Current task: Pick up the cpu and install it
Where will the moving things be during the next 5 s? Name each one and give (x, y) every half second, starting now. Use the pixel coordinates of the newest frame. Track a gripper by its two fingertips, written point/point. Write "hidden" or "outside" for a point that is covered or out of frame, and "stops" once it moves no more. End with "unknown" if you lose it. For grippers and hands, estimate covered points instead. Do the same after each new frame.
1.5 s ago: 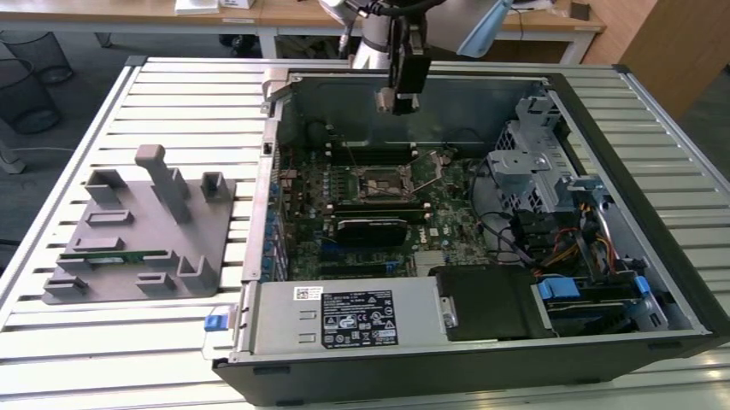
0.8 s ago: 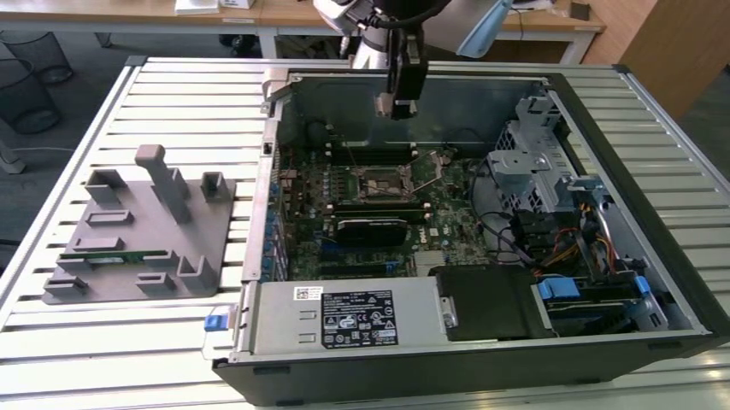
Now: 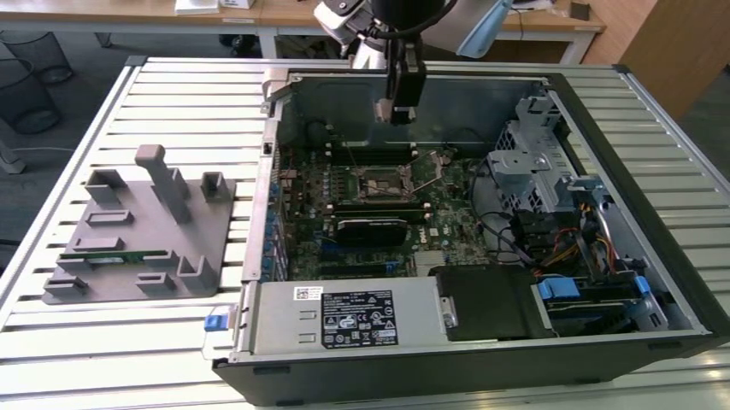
square silver CPU: (396, 112) (395, 116) (395, 120) (394, 121) (393, 121) (391, 122) (391, 124) stops
gripper: (396, 131)/(392, 110) (396, 134)/(392, 113) (395, 139)/(391, 118) (394, 141)/(391, 120) (393, 138)/(390, 117) (392, 139)/(389, 118) (391, 143)/(388, 122) stops

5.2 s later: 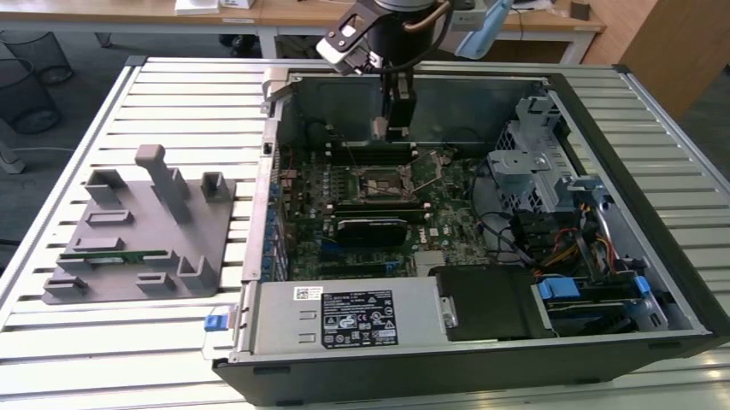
square silver CPU: (390, 129) (390, 130) (390, 131) (389, 133) (387, 136) (386, 140) (386, 145) (385, 150) (384, 156) (384, 162) (383, 168)
gripper: (391, 147)/(388, 127) (391, 148)/(387, 127) (391, 149)/(387, 128) (390, 150)/(386, 130) (388, 153)/(385, 133) (387, 156)/(384, 136) (386, 162)/(383, 142) (386, 167)/(382, 147) (385, 173)/(382, 153) (384, 181)/(381, 161) (384, 185)/(381, 165)

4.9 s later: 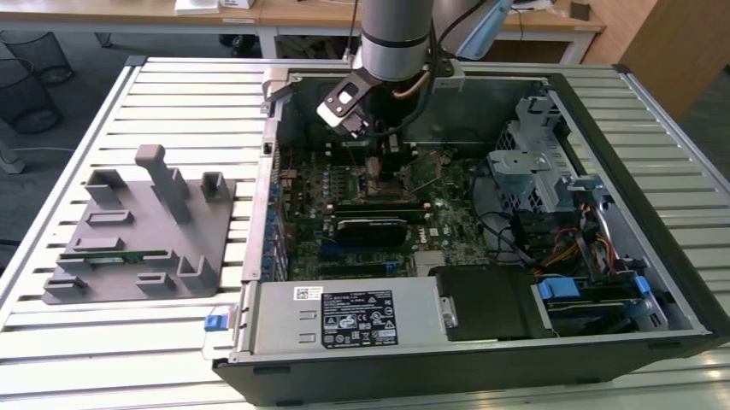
gripper: (384, 184)/(381, 164) (384, 188)/(381, 168) (384, 190)/(380, 170) (383, 193)/(380, 173) (383, 195)/(380, 175) stops

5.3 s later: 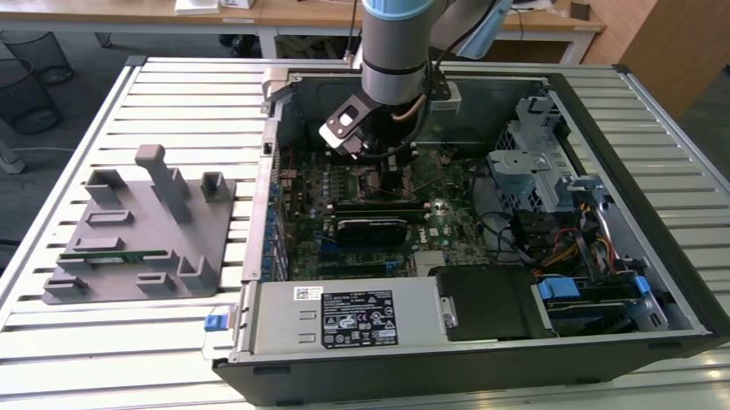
gripper: (383, 199)/(381, 179) (384, 202)/(380, 173) (385, 201)/(380, 171) (384, 198)/(381, 173) (384, 193)/(381, 177) (383, 187)/(382, 182) (383, 184)/(383, 183) stops

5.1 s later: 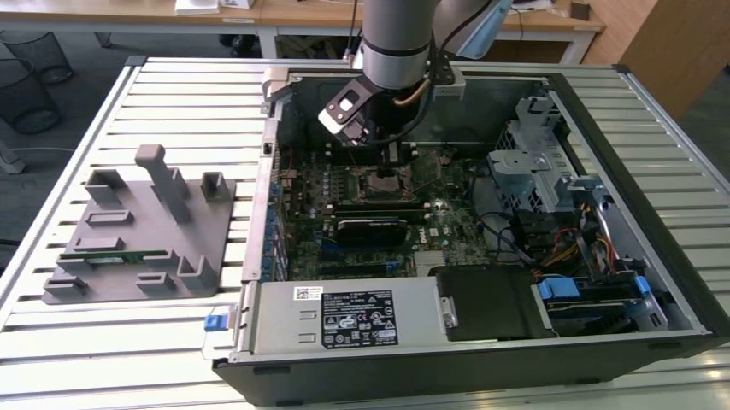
gripper: (383, 181)/(383, 181) (383, 180)/(383, 179) (384, 177)/(383, 177) (384, 173)/(384, 173) (385, 168)/(385, 168) (385, 162)/(385, 161) (386, 160)/(386, 159) (387, 162)/(387, 162) (396, 162)/(396, 162) (403, 162)/(403, 162) (411, 162)/(411, 162)

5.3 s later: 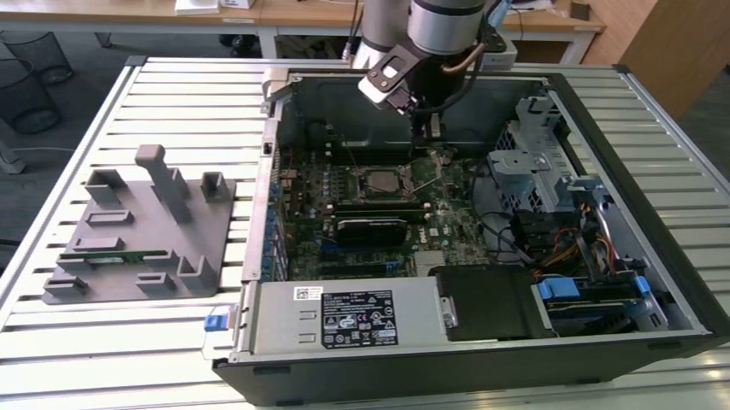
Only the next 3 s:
gripper: (415, 162)/(415, 162) (419, 164)/(419, 164) (423, 165)/(423, 165) (425, 165)/(425, 165) (428, 165)/(428, 165) stops

